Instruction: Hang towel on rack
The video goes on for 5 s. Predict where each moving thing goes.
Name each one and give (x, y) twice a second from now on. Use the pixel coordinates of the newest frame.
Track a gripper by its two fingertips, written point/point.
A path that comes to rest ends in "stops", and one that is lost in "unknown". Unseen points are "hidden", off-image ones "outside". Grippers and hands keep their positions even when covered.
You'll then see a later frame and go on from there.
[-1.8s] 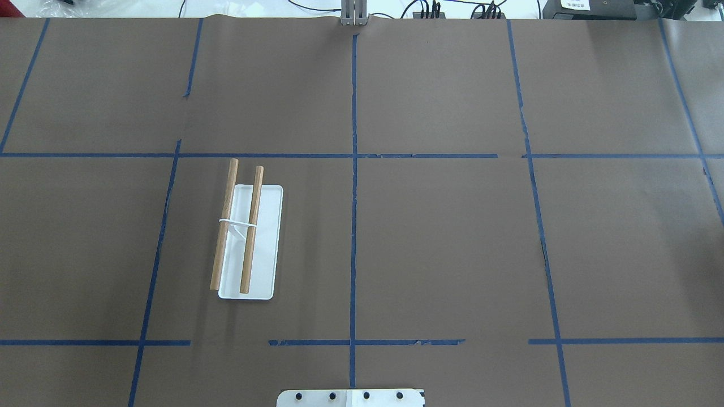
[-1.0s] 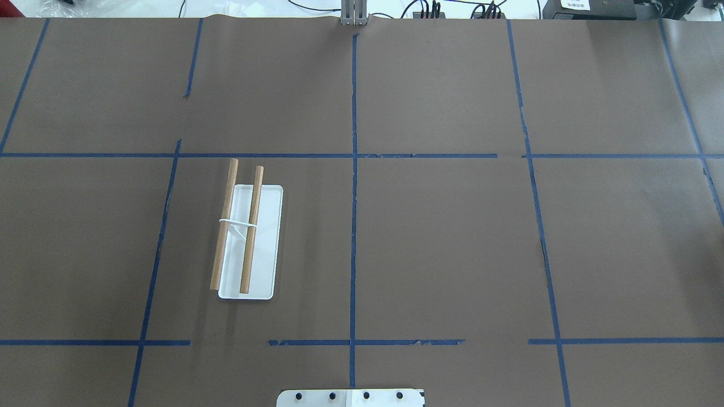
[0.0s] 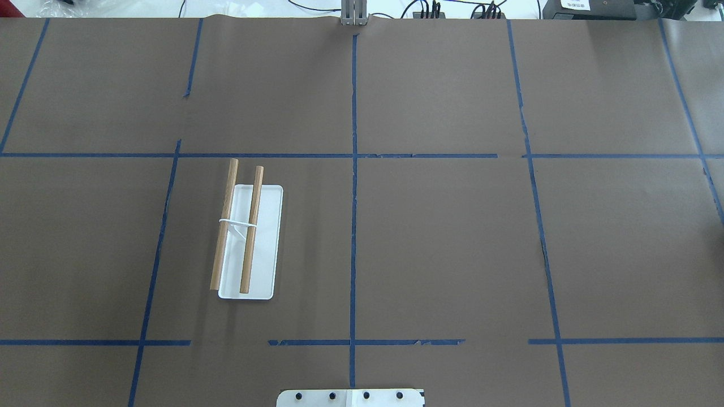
purple towel: hidden hidden (719, 229) (642, 176) (553, 141) (455, 139) (403, 142) (368, 157) (351, 165) stops
robot's left gripper: outside outside outside outside outside/(2, 77) (101, 91)/(134, 99) (215, 136)/(254, 117) (283, 138)/(317, 104) (309, 143)/(338, 110) (322, 151)/(345, 125) (331, 155)/(348, 136)
robot's right gripper: outside outside outside (694, 126)/(696, 125) (573, 120)/(575, 119) (463, 120)/(465, 118) (414, 122)/(416, 120) (377, 138)/(379, 136) (361, 149)/(363, 147) stops

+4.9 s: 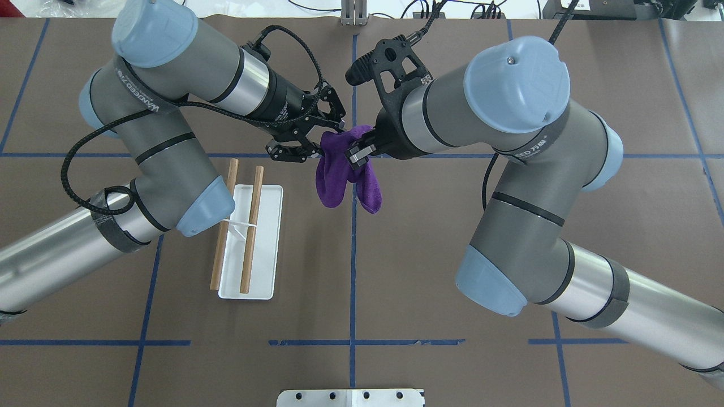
purple towel: (347, 168) (349, 170) (349, 170) (340, 171) (303, 178) (266, 185) (252, 190) (248, 195) (260, 199) (271, 203) (281, 206)
robot's left gripper: (331, 155)/(348, 136) (340, 148)/(342, 145) (339, 147)/(342, 144) (335, 147)/(338, 145) (284, 156)/(287, 153) (247, 167)/(250, 166) (231, 187)/(234, 185) (225, 192)/(229, 191) (205, 192)/(228, 185) (145, 175)/(180, 173) (70, 153)/(106, 158)
robot's right gripper: (355, 149)/(357, 147) (357, 149)/(360, 148) (357, 159)/(360, 156) (364, 175)/(399, 154) (437, 173)/(475, 152) (511, 175)/(543, 148) (549, 170)/(578, 141) (552, 169)/(581, 139) (561, 164)/(591, 135) (614, 145)/(645, 117) (703, 137)/outside

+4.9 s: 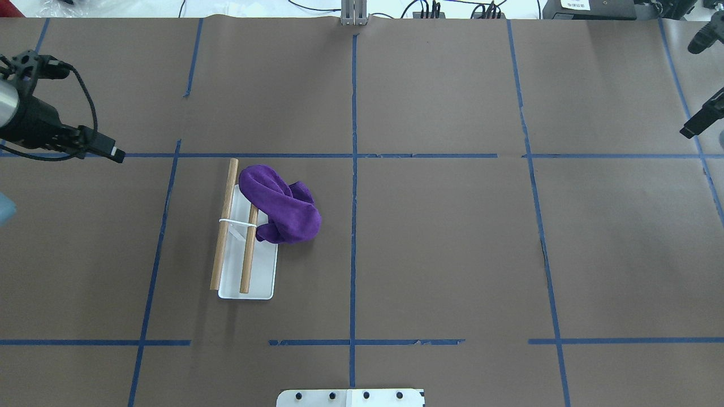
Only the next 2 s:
robot's left gripper: (89, 157)/(124, 160) outside/(24, 150) outside outside outside
robot's right gripper: (684, 135)/(716, 107) outside outside stops

